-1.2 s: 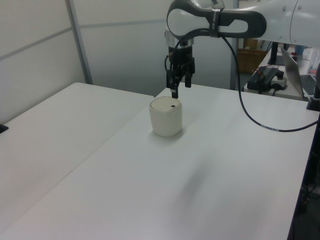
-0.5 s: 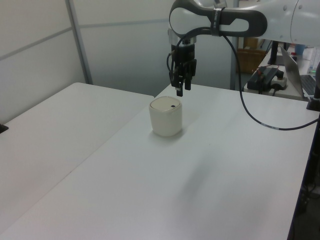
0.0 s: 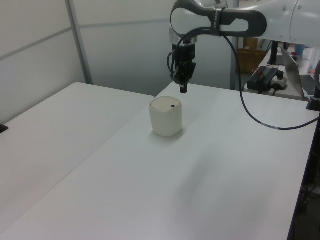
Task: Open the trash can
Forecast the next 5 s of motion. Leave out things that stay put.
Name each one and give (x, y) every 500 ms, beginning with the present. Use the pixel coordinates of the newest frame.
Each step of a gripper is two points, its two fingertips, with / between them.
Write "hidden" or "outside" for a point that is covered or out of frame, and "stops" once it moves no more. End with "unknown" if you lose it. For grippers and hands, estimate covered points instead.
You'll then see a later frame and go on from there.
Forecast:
cream trash can lid: (165, 104) (165, 104) (165, 104) (165, 104) (165, 104) (158, 91) stops
gripper: (185, 92)/(184, 93) (169, 92)/(169, 92) (173, 90)/(173, 90) (178, 101)/(177, 101) (177, 101)/(177, 101) (180, 85)/(180, 85) (186, 79)/(181, 83) (188, 87)/(179, 95) (189, 90)/(176, 101) (187, 91)/(176, 103) (186, 93)/(174, 104)

